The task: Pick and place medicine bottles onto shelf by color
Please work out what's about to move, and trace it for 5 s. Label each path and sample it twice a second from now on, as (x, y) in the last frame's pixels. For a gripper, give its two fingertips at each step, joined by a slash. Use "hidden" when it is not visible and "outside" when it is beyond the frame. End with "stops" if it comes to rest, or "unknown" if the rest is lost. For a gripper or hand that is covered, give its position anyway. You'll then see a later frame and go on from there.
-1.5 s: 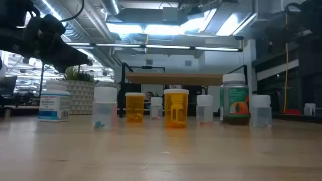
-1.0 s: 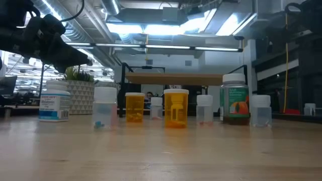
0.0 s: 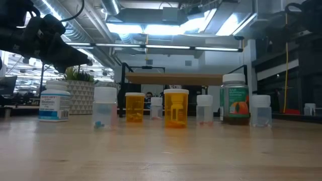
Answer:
green-labelled vitamin bottle: (234, 100) (234, 100) (234, 100) (234, 100) (234, 100) (233, 99) (232, 99) (230, 100) (211, 58) (214, 44) (216, 59)
robot's right gripper: (297, 18)/(265, 30) outside/(265, 16) outside (249, 14)/(242, 30) (238, 54)/(230, 61) (232, 77)/(226, 78) (233, 78)/(227, 79) (229, 84)/(225, 84) (214, 49)/(212, 53) (210, 23)/(214, 23) (214, 54)/(219, 55)

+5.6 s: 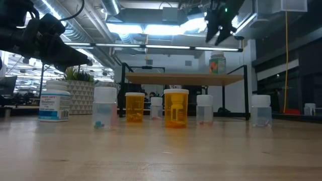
clear bottle with white cap: (261, 111) (261, 111) (261, 111) (261, 111) (261, 111) (262, 109) (215, 57) (221, 56) (227, 63) (227, 66) (227, 66)
robot's right gripper: (205, 43)/(214, 45) outside/(213, 16) (244, 67)/(250, 75) (255, 96)/(263, 102) (254, 102)/(262, 105) (257, 103)/(261, 105) (209, 44)/(211, 48) (222, 53)/(225, 53) (223, 59)/(227, 60) (217, 53)/(222, 55) (201, 7)/(198, 21)

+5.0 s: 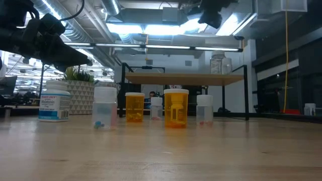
clear bottle with red pills: (205, 111) (205, 111) (205, 111) (205, 111) (205, 111) (205, 111) (202, 104) (191, 74) (181, 45) (189, 67) (189, 68)
robot's right gripper: (200, 9)/(198, 22) (196, 45)/(190, 55) (189, 41)/(183, 51) (195, 54)/(191, 61) (205, 81)/(200, 83) (206, 104)/(202, 104) (204, 106)/(201, 105) (190, 64)/(189, 66) (182, 40)/(185, 41) (187, 65)/(189, 66) (186, 67)/(192, 69)

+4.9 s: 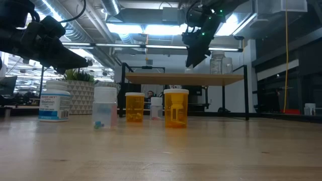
slim white medicine bottle: (176, 103) (176, 103) (176, 103) (176, 103) (176, 103) (176, 103) (170, 87) (168, 43) (171, 60) (172, 68) hidden
robot's right gripper: (187, 67)/(191, 69) (170, 25)/(172, 34) (173, 39)/(169, 48) (174, 85)/(172, 87) (176, 96)/(175, 95) (175, 100)/(175, 98) (169, 75)/(169, 77) (163, 27)/(165, 27) (170, 55)/(173, 57) (170, 63)/(173, 65) (164, 48)/(168, 51)

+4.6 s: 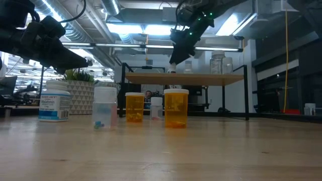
clear bottle with pink pills: (156, 109) (156, 109) (156, 109) (156, 109) (156, 109) (156, 109) (156, 109) (157, 44) (184, 31) (192, 55) (193, 66)
robot's right gripper: (170, 63)/(174, 65) (158, 36)/(162, 41) (149, 25)/(143, 37) (150, 84)/(150, 86) (152, 94)/(154, 92) (152, 106)/(156, 102) (152, 105)/(154, 104) (153, 39)/(155, 41) (181, 28)/(184, 28) (191, 59)/(194, 59) (191, 63)/(194, 65)

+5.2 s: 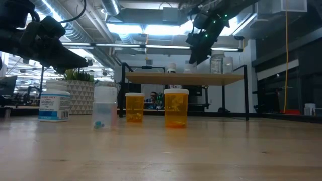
robot's left gripper: (87, 64)/(85, 61) (87, 64)/(85, 61) (87, 64)/(85, 61) (87, 64)/(85, 61) (87, 64)/(85, 61) (87, 64)/(85, 61) (87, 63)/(86, 60) (30, 31)/(27, 26) outside outside outside
robot's right gripper: (189, 65)/(192, 67) (186, 68)/(189, 69) (185, 69)/(188, 70) (187, 70)/(189, 71) (185, 69)/(190, 72) (177, 33)/(181, 41) (203, 1)/(193, 23) (237, 26)/(223, 51) (194, 50)/(191, 60) (182, 36)/(179, 49) (181, 35)/(178, 49)

